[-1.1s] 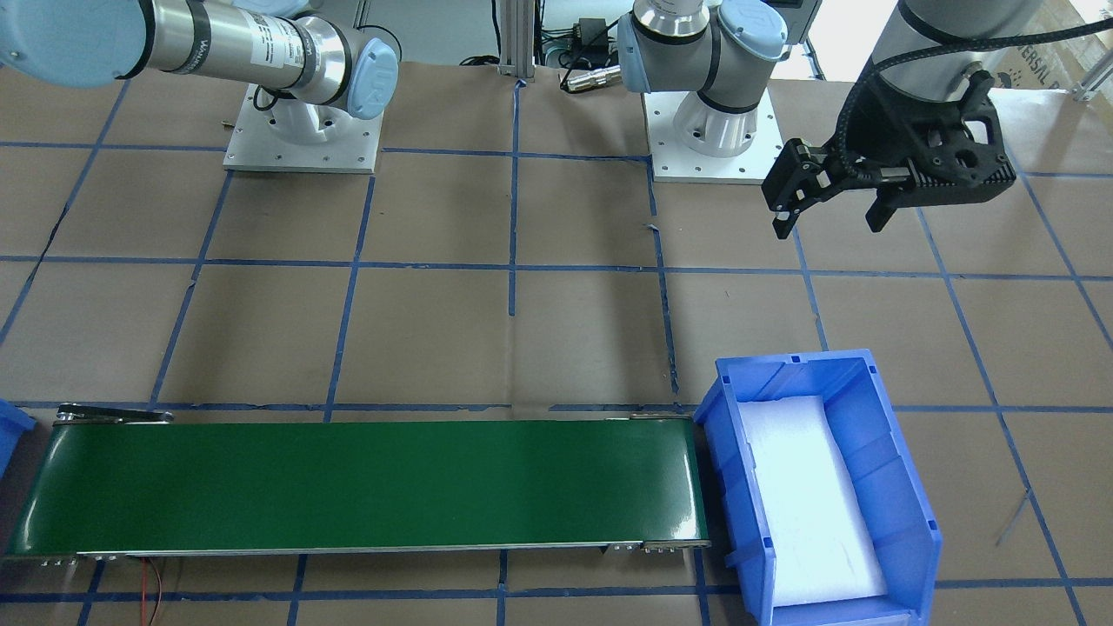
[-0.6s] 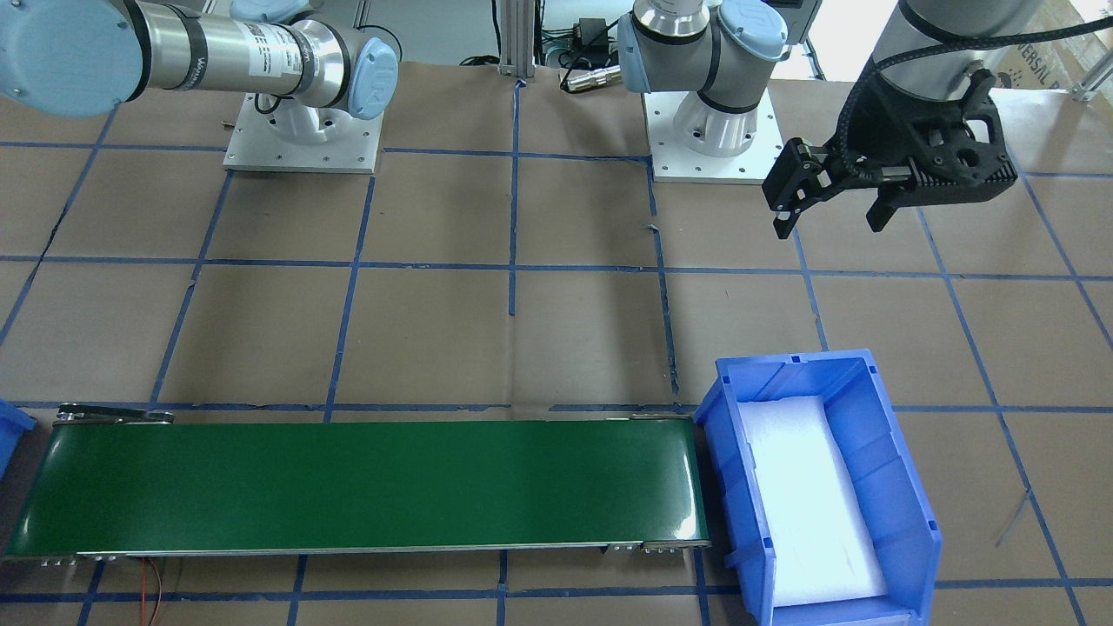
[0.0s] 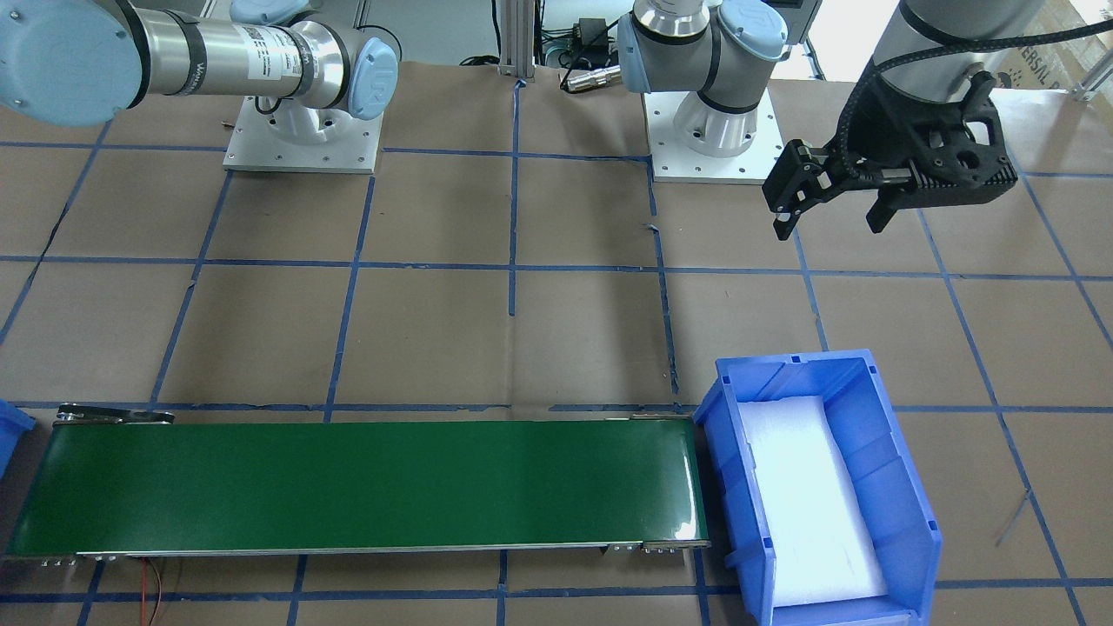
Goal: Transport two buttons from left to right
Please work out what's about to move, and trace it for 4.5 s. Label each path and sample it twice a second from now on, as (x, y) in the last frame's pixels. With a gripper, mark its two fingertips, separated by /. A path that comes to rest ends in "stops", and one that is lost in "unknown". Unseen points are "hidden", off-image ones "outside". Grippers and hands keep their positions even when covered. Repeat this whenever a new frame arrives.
robot's right gripper: outside outside outside outside outside (177, 454)/(74, 485) (266, 313)/(175, 326) (269, 254)/(179, 259) (279, 244)/(190, 248) (278, 245)/(189, 247)

